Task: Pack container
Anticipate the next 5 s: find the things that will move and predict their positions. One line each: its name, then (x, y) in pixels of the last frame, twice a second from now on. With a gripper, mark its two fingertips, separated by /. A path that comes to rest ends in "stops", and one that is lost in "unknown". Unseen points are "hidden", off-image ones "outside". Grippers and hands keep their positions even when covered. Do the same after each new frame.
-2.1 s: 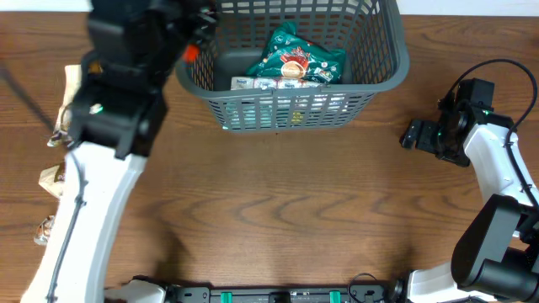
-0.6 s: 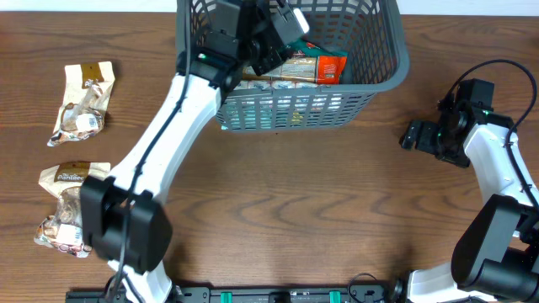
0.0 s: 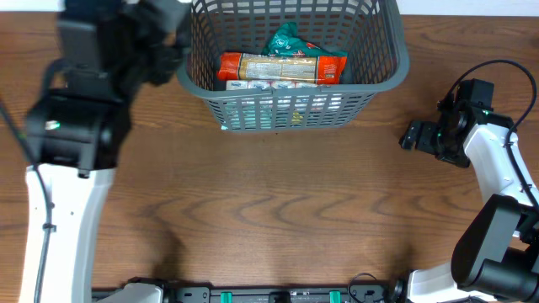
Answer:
beige dried mushroom pouch: hidden (83, 103) (83, 103) (83, 103) (81, 105) (81, 87) (83, 56) (169, 17) (281, 23) (304, 37) (302, 41)
robot's left gripper: (111, 12)/(160, 38) (22, 66)/(78, 68) (44, 102)/(87, 101) (54, 104)/(94, 105) (68, 111)/(97, 112) (89, 114)/(92, 114) (80, 53)/(84, 53) outside (292, 9)/(293, 12) (299, 27)/(303, 43) outside/(290, 19)

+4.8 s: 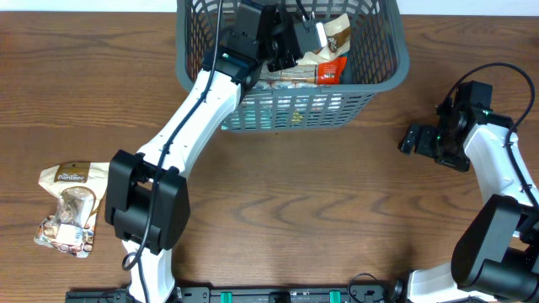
beige dried mushroom pouch: (72, 208) (72, 208) (72, 208) (72, 208) (72, 208) (72, 208) (72, 208) (72, 206) (77, 199) (87, 182) (107, 100)
robot's left gripper: (297, 17)/(303, 36) outside/(210, 23) (49, 130)/(115, 140) (33, 174)/(92, 167) (46, 194)/(95, 183) (33, 202)/(79, 194) (35, 201)/(78, 198) (51, 202)/(84, 200) (70, 199)/(98, 200) (89, 191)/(92, 191) (80, 121)/(83, 121)

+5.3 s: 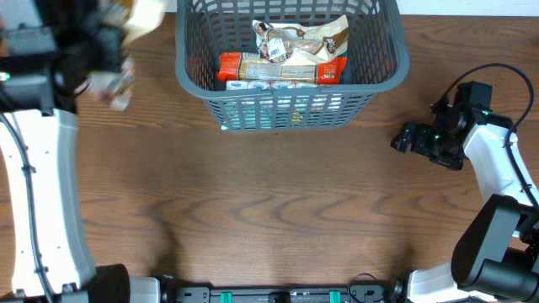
beige dried mushroom pouch: (120, 46) (266, 23) (258, 35) (250, 47) (248, 51) stops
robot's left gripper: (115, 26)/(119, 27) (261, 7)/(263, 11) (265, 45)/(267, 50) (232, 24)/(249, 49) (150, 7)/(195, 35) (84, 67)/(141, 79) (112, 148)/(167, 158) (123, 165)/(175, 175) stops
robot's right gripper: (397, 145)/(434, 158) (397, 147)/(433, 160) (396, 149)/(433, 162) (398, 142)/(435, 154) (440, 61)/(487, 70) (434, 73)/(488, 79) (404, 148)/(456, 152) (391, 188)/(439, 191) (390, 192)/(438, 195) (386, 202)/(435, 200) (374, 186)/(424, 173)

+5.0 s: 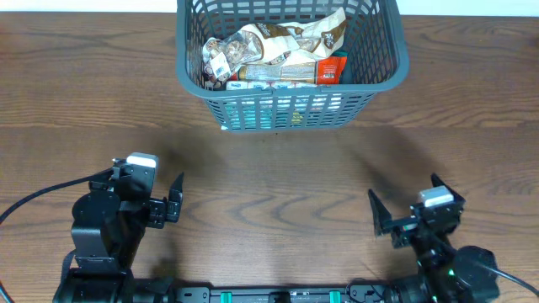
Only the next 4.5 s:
robot's left gripper: (123, 165)/(175, 175) (123, 165)/(175, 175) (123, 165)/(175, 175) (123, 165)/(175, 175) (123, 165)/(175, 175) (120, 180)/(173, 190) (131, 171)/(181, 177) (130, 172)/(176, 171) stops
robot's right gripper: (375, 188)/(425, 175) (367, 175)/(413, 167) (376, 173)/(423, 169) stops

